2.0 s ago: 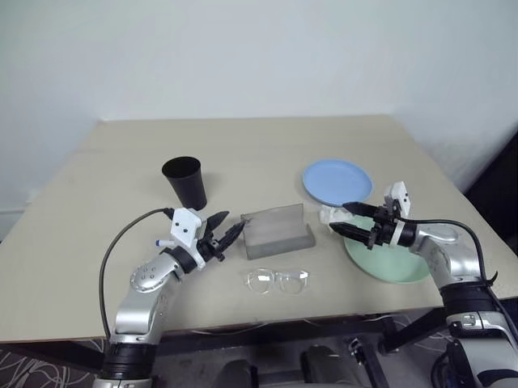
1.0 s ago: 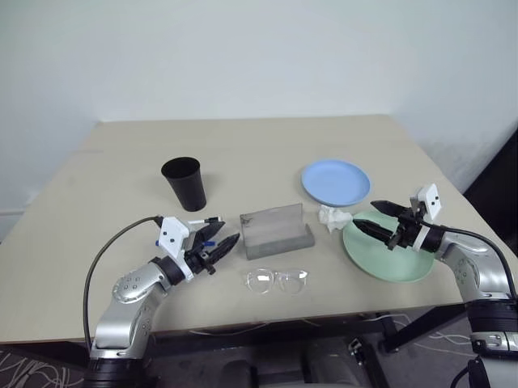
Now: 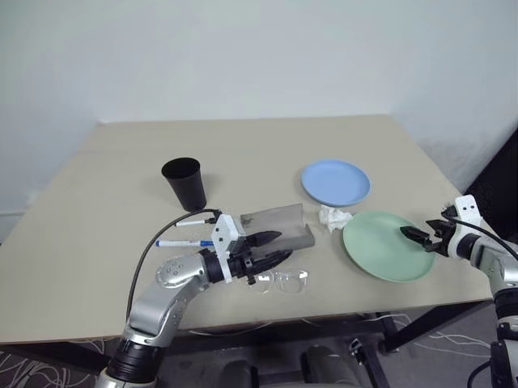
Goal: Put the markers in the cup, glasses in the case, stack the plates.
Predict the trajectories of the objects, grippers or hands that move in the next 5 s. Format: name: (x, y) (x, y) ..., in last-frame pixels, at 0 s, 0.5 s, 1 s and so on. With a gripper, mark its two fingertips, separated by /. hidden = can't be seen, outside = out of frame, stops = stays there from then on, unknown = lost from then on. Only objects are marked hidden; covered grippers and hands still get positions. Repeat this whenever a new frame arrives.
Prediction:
green plate: (388, 247) (388, 247) (388, 247) (386, 245) (367, 216) (350, 170) (335, 186) (332, 185) stops
crumpled white tissue: (335, 217) (335, 217) (335, 217) (332, 217) (317, 218) (315, 222) (313, 222) (313, 222) (313, 222) (314, 220) (320, 207)
left gripper: (282, 234)/(293, 251) (282, 233)/(293, 251) (282, 233)/(293, 251) (282, 233)/(293, 251) (283, 234)/(294, 252) (283, 233)/(293, 250) (281, 232)/(291, 250) (273, 230)/(283, 247) (247, 219)/(259, 235) (249, 221)/(261, 236) (252, 224)/(264, 239)
right gripper: (426, 221)/(400, 229) (415, 235)/(404, 234) (412, 242)/(409, 237) (414, 236)/(411, 232) (396, 210)/(393, 206) (383, 167)/(379, 162) (373, 167)/(365, 158) (359, 170)/(347, 165) (335, 198)/(324, 212) (322, 209)/(312, 218) (326, 202)/(324, 205)

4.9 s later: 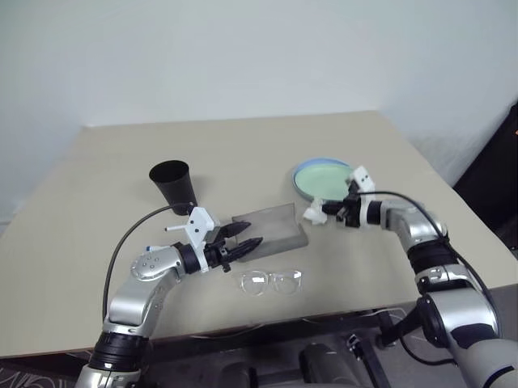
crumpled white tissue: (316, 212) (333, 187) (330, 177) stops
clear glasses: (271, 282) (271, 282) (271, 282) (271, 282) (271, 281) (272, 280) (274, 275) (279, 246) (264, 219) (271, 231) (273, 236)
left gripper: (251, 224)/(263, 238) (255, 225)/(267, 240) (256, 227)/(266, 244) (268, 251)/(269, 271) (275, 263)/(274, 279) (278, 270)/(277, 279) (278, 266)/(276, 271) (278, 238)/(276, 242) (265, 208)/(264, 213) (276, 215)/(276, 221) (277, 202)/(279, 215)
right gripper: (323, 206)/(321, 209) (340, 184)/(336, 187) (338, 172)/(327, 183) (326, 190)/(319, 207) (323, 203)/(316, 219) (322, 207)/(314, 223) (323, 203)/(314, 219) (327, 200)/(317, 215) (329, 196)/(319, 211) stops

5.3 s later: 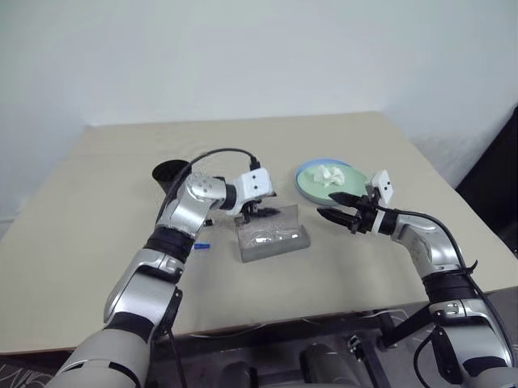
gray glasses case: (271, 234) (275, 235) (278, 239) stops
blue-capped marker: (179, 247) (183, 245) (185, 243) (185, 243) (185, 243) (185, 243) (186, 241) (187, 239) (190, 229) (190, 227) (189, 232)
left gripper: (277, 194)/(281, 211) (270, 205)/(272, 211) (265, 224)/(265, 228) (245, 236)/(243, 241) (207, 235)/(204, 246) (191, 238)/(187, 254) (187, 246)/(185, 254) (193, 244)/(190, 257) (197, 232)/(194, 249) (203, 220)/(201, 235) (205, 227)/(202, 244)
right gripper: (328, 195)/(316, 209) (325, 191)/(315, 208) (323, 188)/(314, 206) (320, 191)/(310, 209) (313, 196)/(304, 215) stops

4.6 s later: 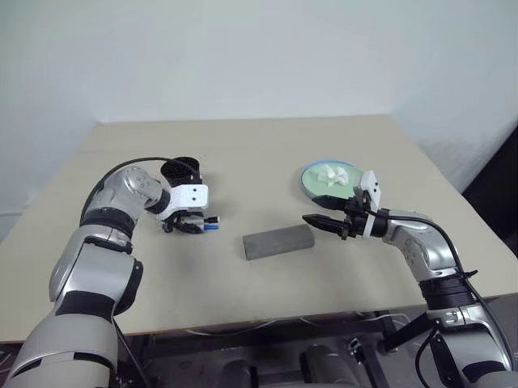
blue-capped marker: (190, 227) (189, 233) (190, 235) (192, 237) (199, 214) (183, 145) (180, 136) (188, 167) (193, 179) stops
left gripper: (204, 217)/(203, 232) (205, 230)/(202, 247) (205, 231)/(203, 244) (205, 233)/(203, 241) (209, 207)/(208, 213) (184, 135)/(190, 140) (176, 128)/(184, 131) (179, 146)/(191, 152) (190, 133)/(207, 144) (198, 141)/(213, 157) (200, 172)/(208, 192)
right gripper: (312, 199)/(302, 217) (312, 199)/(302, 217) (312, 198)/(303, 216) (312, 198)/(303, 215) (311, 196)/(301, 213) (305, 189)/(295, 208) (302, 187)/(293, 206) (304, 187)/(294, 207) stops

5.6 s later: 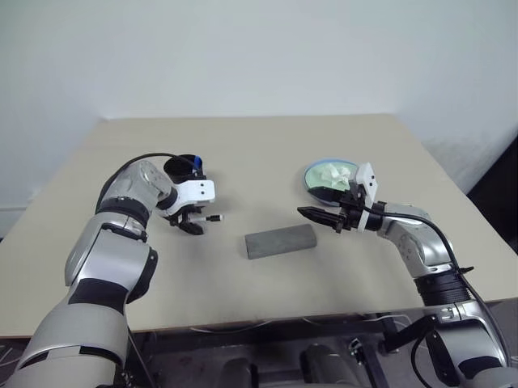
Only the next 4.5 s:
black-capped marker: (200, 219) (200, 225) (197, 234) (196, 235) (224, 210) (202, 133) (187, 129) hidden hidden hidden
left gripper: (202, 210)/(203, 234) (200, 221)/(202, 242) (199, 226)/(201, 245) (199, 234)/(198, 241) (227, 207)/(226, 212) (201, 131)/(207, 135) (185, 125)/(192, 128) (179, 130)/(196, 136) (178, 126)/(201, 135) (183, 128)/(205, 140)

